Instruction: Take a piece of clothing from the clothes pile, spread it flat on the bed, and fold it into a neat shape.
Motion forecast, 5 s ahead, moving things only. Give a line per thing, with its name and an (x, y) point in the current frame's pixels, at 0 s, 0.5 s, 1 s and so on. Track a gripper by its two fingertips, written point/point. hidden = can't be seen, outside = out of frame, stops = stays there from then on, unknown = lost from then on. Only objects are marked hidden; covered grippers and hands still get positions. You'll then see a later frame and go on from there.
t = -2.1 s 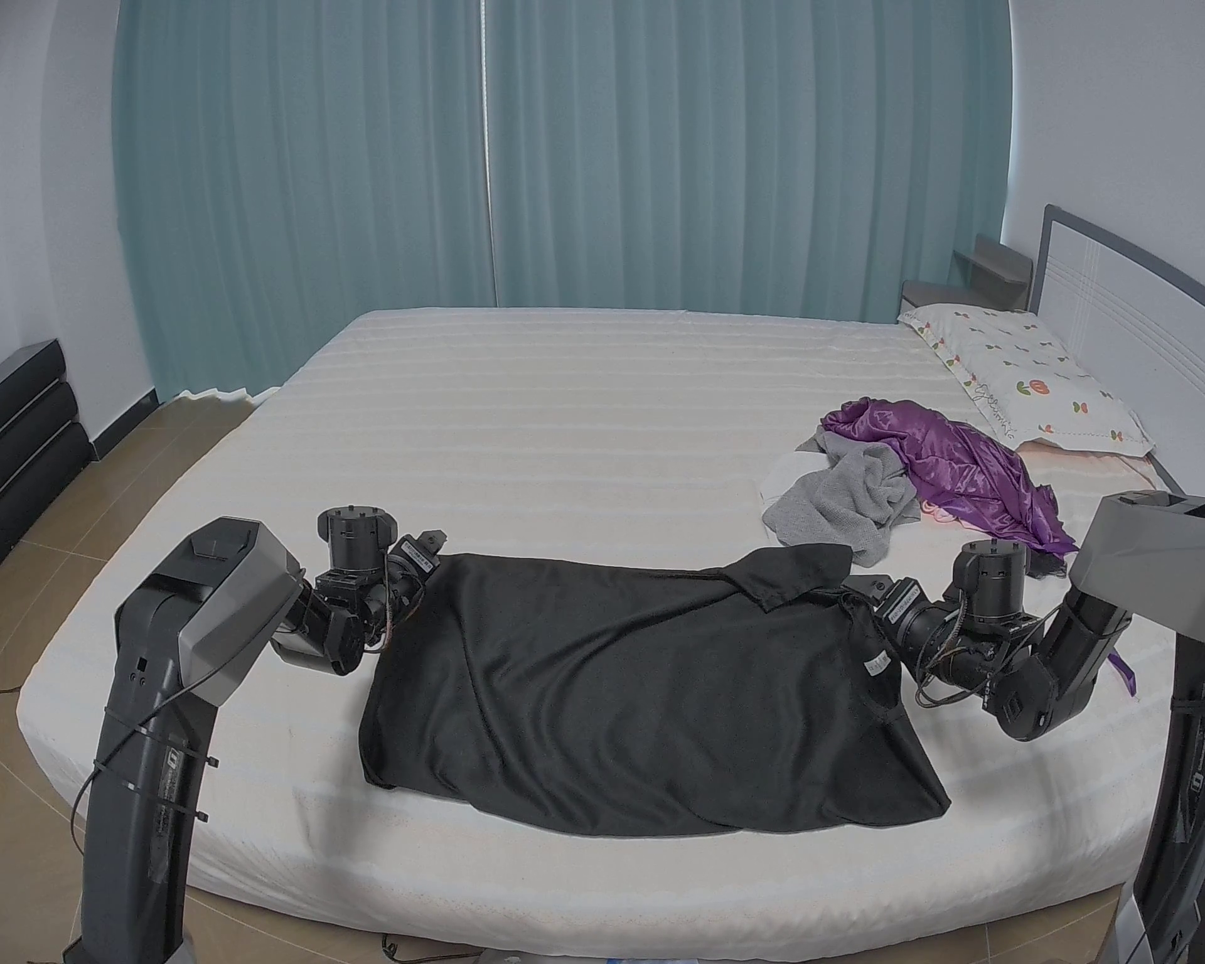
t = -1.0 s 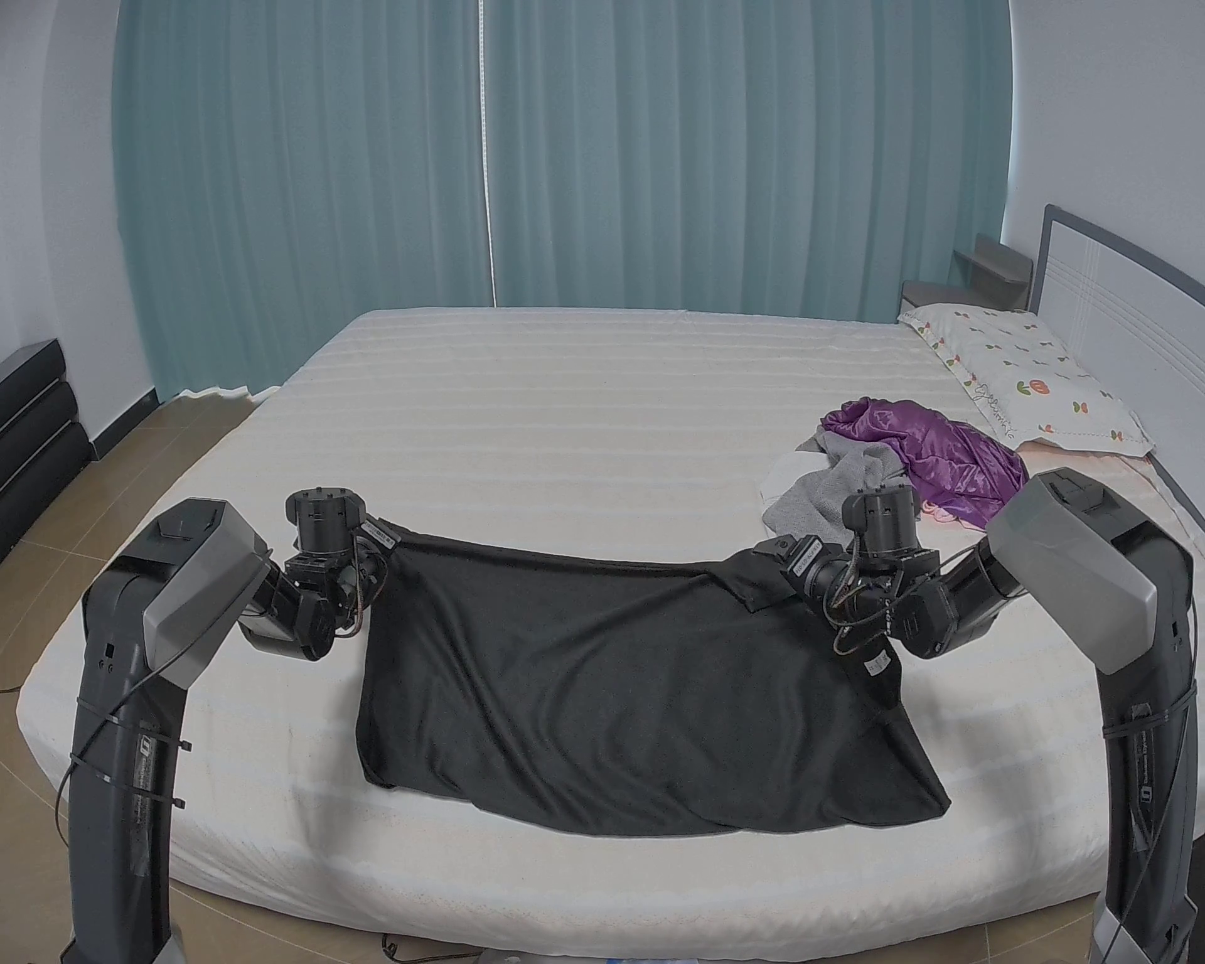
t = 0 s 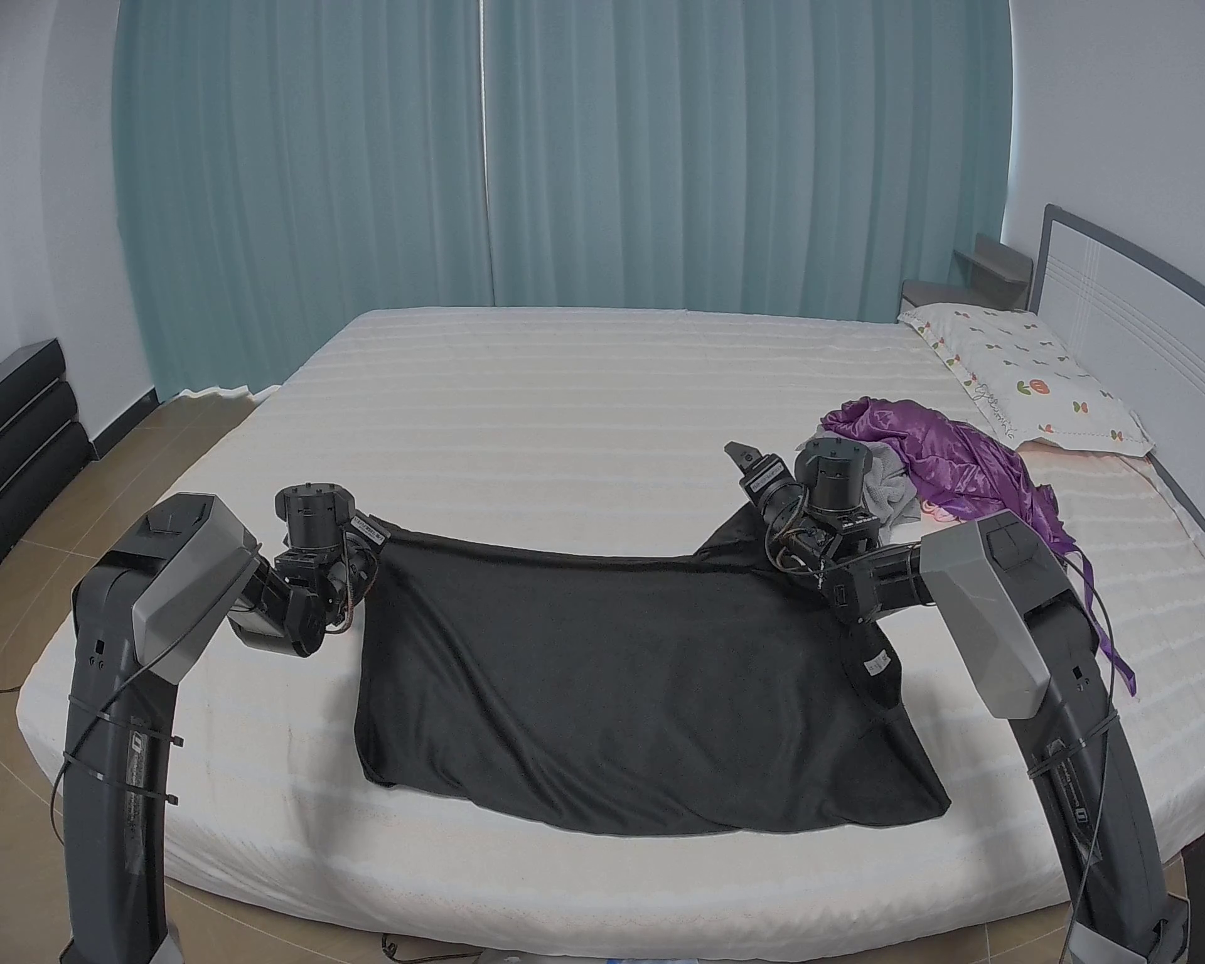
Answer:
black t-shirt: (640, 682) (640, 681) (640, 680) (640, 680) (638, 674) (629, 651) (621, 635) (624, 644) (626, 653) (627, 655) (630, 627)
robot's left gripper: (362, 541)/(364, 538) (363, 542)/(365, 538) (363, 542)/(365, 539) (363, 544)/(365, 540) (361, 539)/(363, 536) (337, 506)/(339, 502) (336, 498)/(338, 494) (353, 529)/(363, 511) (341, 568)/(375, 511) (332, 601)/(370, 539) (341, 697)/(379, 627)
robot's right gripper: (736, 452)/(771, 506) (766, 466)/(801, 520) (771, 520)/(821, 559) (759, 549)/(814, 567) (804, 547)/(807, 548) (825, 506)/(828, 509) (839, 469)/(842, 472) (814, 501)/(846, 529) (818, 509)/(862, 552) (840, 586)/(886, 631) (867, 653)/(907, 706)

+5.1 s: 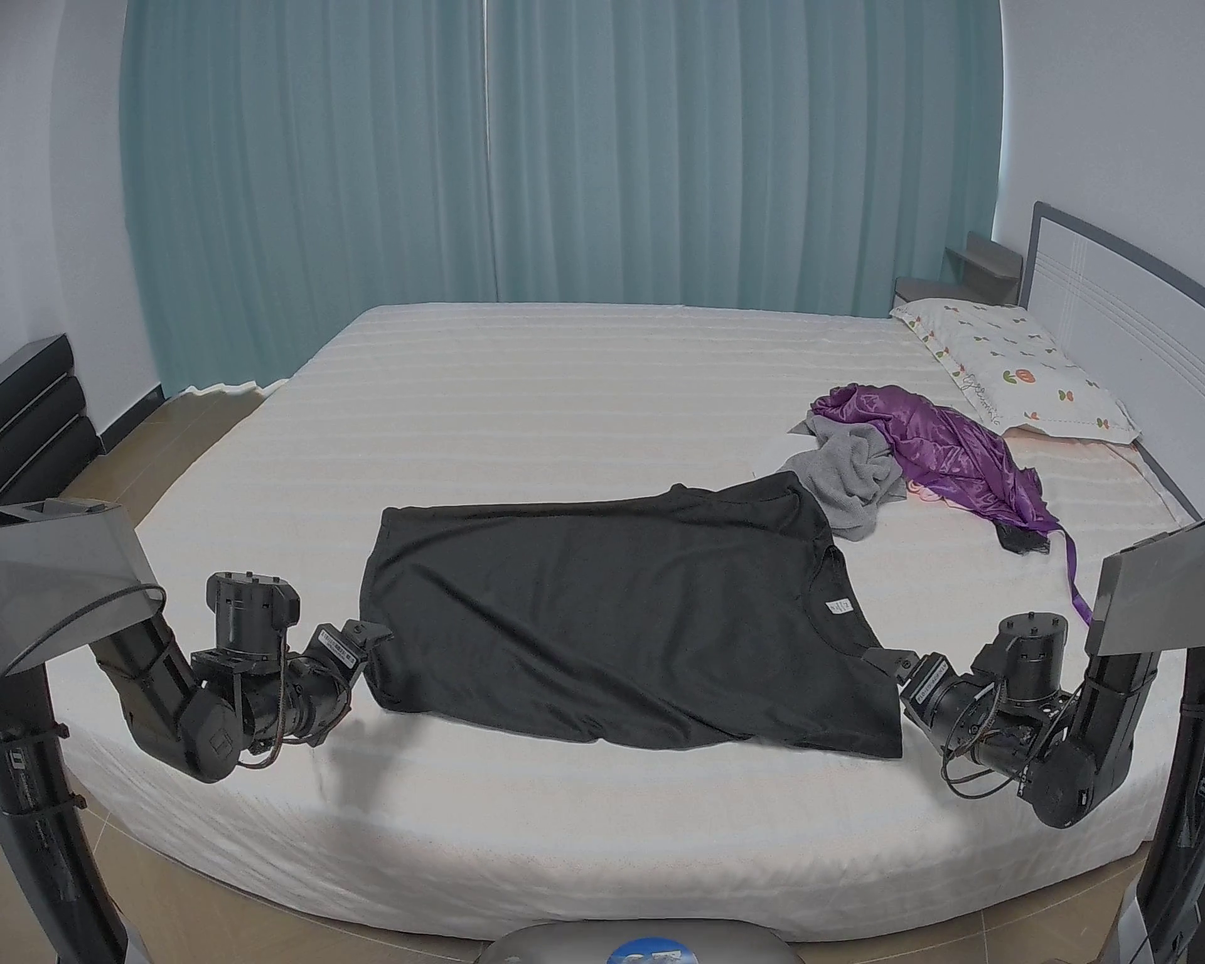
robot's left gripper: (346, 703)/(386, 633) (370, 689)/(417, 627) (398, 671)/(408, 660) (366, 678)/(369, 675) (357, 678)/(361, 675) (335, 681)/(339, 678) (323, 701)/(327, 698) (331, 655)/(335, 652) (344, 633)/(347, 630) (349, 645)/(352, 642) (349, 648)/(352, 644)
robot's right gripper: (869, 656)/(908, 710) (868, 663)/(908, 715) (869, 675)/(911, 723) (864, 700)/(910, 744) (882, 716)/(884, 718) (903, 725)/(905, 728) (913, 735)/(915, 737) (888, 669)/(890, 671) (855, 594)/(858, 596) (823, 586)/(868, 626) (803, 656)/(852, 691)

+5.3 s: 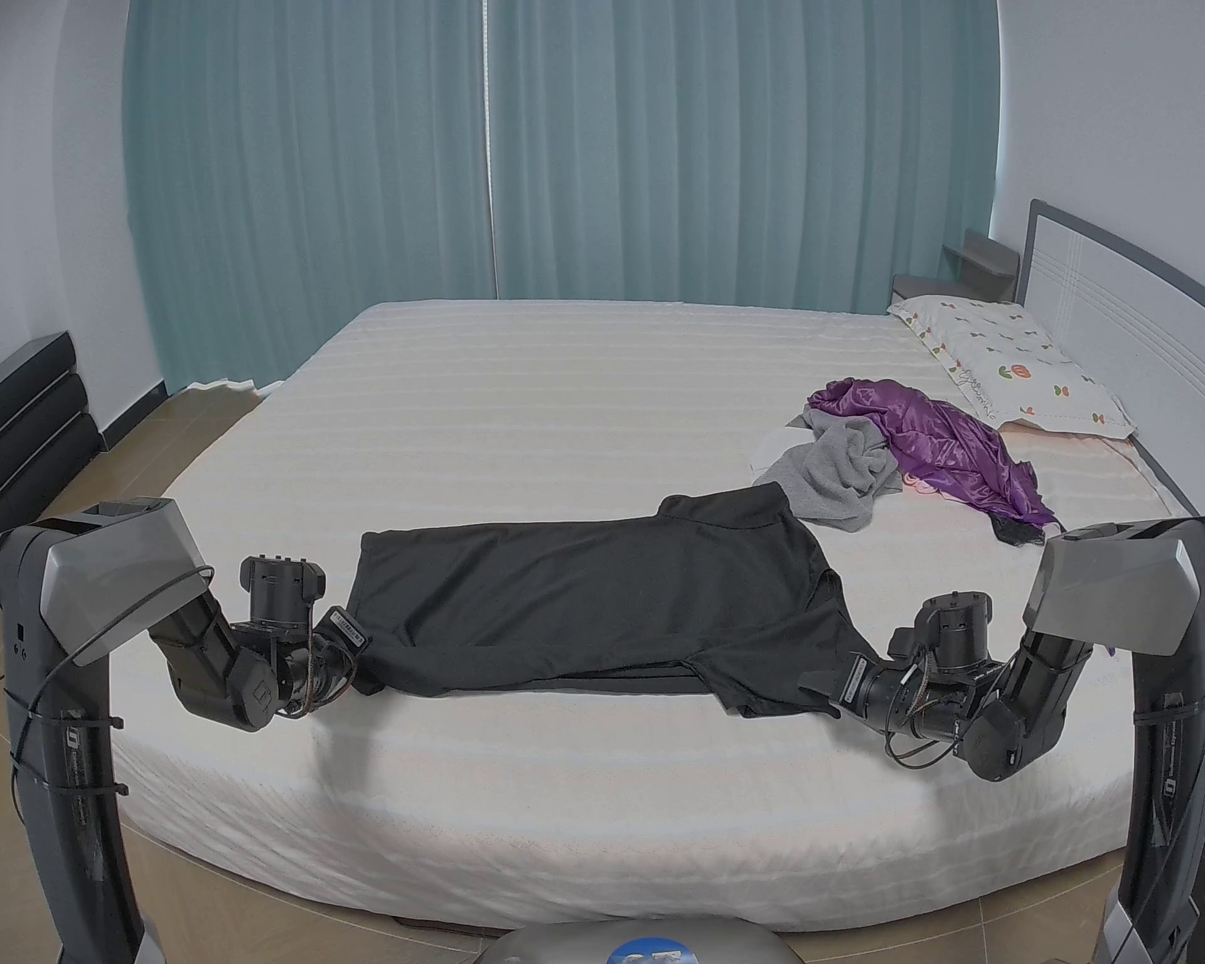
black t-shirt: (618, 602) (616, 602) (614, 602) (612, 602) (612, 602) (612, 604) (610, 610) (610, 618) (607, 652) (608, 675) (608, 683)
robot's left gripper: (348, 649)/(351, 646) (320, 651)/(356, 585) (318, 688)/(363, 630) (332, 700)/(391, 663) (356, 691)/(371, 683) (348, 684)/(351, 682) (308, 680)/(311, 678) (266, 658)/(270, 656) (257, 708)/(261, 706) (264, 742)/(268, 740) (266, 750)/(270, 748)
robot's right gripper: (803, 678)/(822, 690) (821, 668)/(824, 671) (829, 644)/(831, 647) (829, 648)/(831, 651) (829, 649)/(831, 652) (833, 648)/(835, 651) (857, 639)/(859, 642) (886, 665)/(888, 668) (896, 766)/(899, 769) (859, 753)/(906, 787) (839, 732)/(887, 765)

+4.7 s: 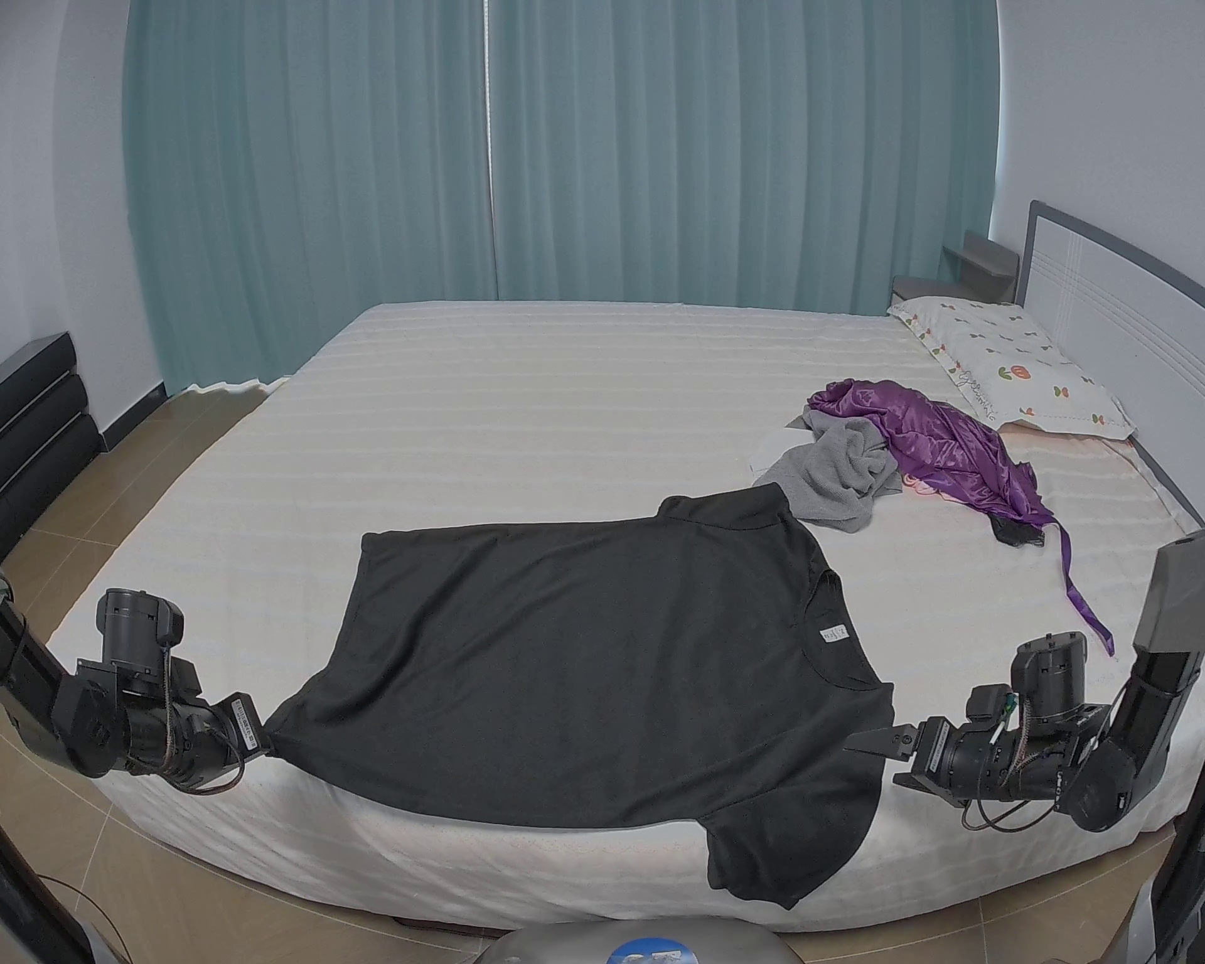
black t-shirt: (608, 683) (608, 683) (612, 685) (616, 689) (614, 693) (619, 693) (635, 693) (659, 699) (659, 746) stops
robot's left gripper: (265, 745)/(269, 743) (268, 754)/(271, 752) (271, 766)/(275, 764) (275, 774)/(279, 772) (252, 781)/(319, 746) (261, 748)/(314, 691) (260, 743)/(313, 685) (266, 743)/(318, 684) (271, 709)/(319, 645) (319, 629)/(367, 567) (363, 569)/(411, 515)
robot's right gripper: (850, 744)/(897, 778) (861, 754)/(876, 762) (900, 778)/(903, 780) (909, 785)/(912, 786) (878, 752)/(924, 779) (894, 722)/(930, 768) (897, 726)/(932, 772) (896, 726)/(932, 773) (896, 728)/(932, 775) (893, 722)/(927, 771) (889, 726)/(922, 774)

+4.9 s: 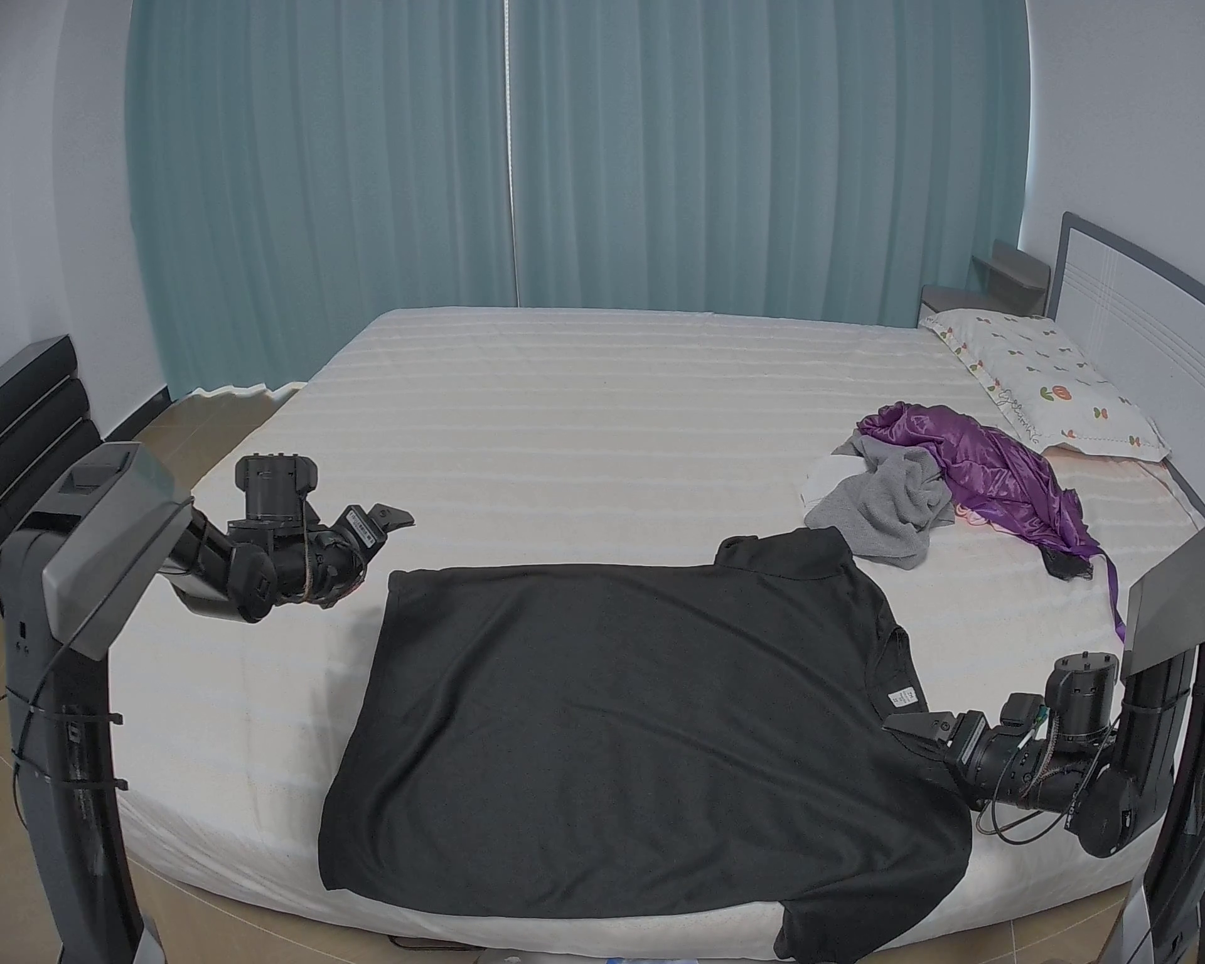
black t-shirt: (659, 749) (659, 749) (658, 748) (656, 745) (656, 745) (656, 746) (657, 747) (657, 747) (656, 743) (653, 729) (651, 719)
robot's left gripper: (360, 575)/(407, 520) (376, 584)/(422, 534) (393, 565)/(401, 556) (387, 540)/(389, 537) (376, 520)/(379, 517) (367, 531)/(370, 528) (369, 564)/(389, 541) (383, 585)/(422, 542) (393, 554)/(396, 552) (382, 525)/(384, 522) (382, 519)/(384, 516)
robot's right gripper: (890, 723)/(923, 771) (888, 730)/(921, 778) (888, 729)/(921, 776) (886, 686)/(920, 734) (856, 580)/(896, 629) (827, 527)/(875, 570) (824, 531)/(872, 571) (828, 538)/(874, 579) (849, 558)/(851, 561) (860, 528)/(863, 531) (870, 507)/(872, 510)

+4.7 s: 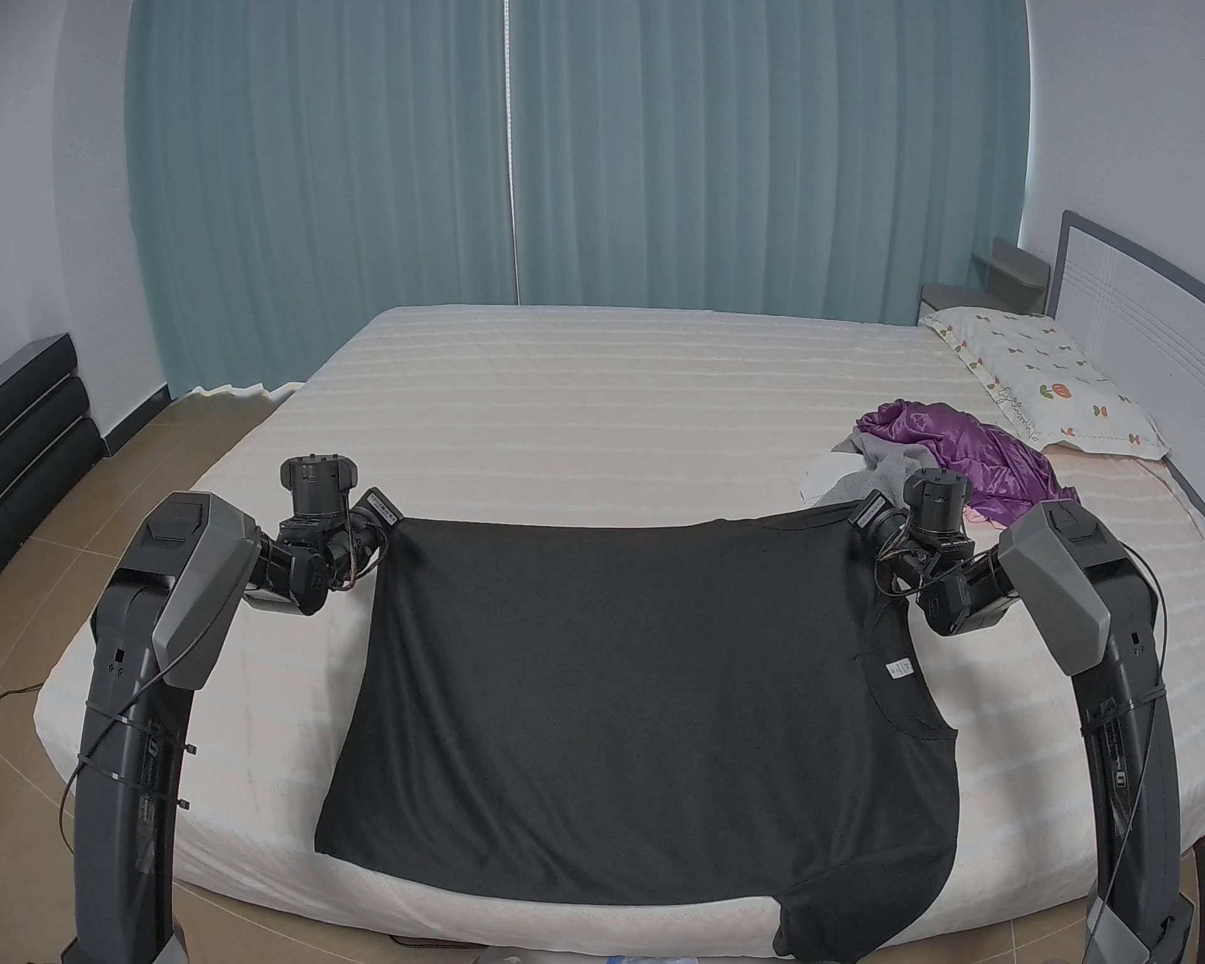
robot's left gripper: (380, 520)/(383, 517) (385, 524)/(387, 521) (382, 550)/(401, 529) (355, 578)/(400, 527) (325, 647)/(370, 586) (324, 727)/(359, 653) (319, 737)/(354, 663) (321, 742)/(357, 669) (325, 787)/(376, 733) (316, 834)/(379, 802) (316, 844)/(382, 815)
robot's right gripper: (866, 512)/(868, 514) (867, 516)/(870, 519) (856, 531)/(866, 542) (865, 538)/(906, 585) (916, 594)/(951, 649) (931, 664)/(956, 725) (924, 673)/(951, 733) (939, 663)/(963, 724) (944, 662)/(967, 723) stops

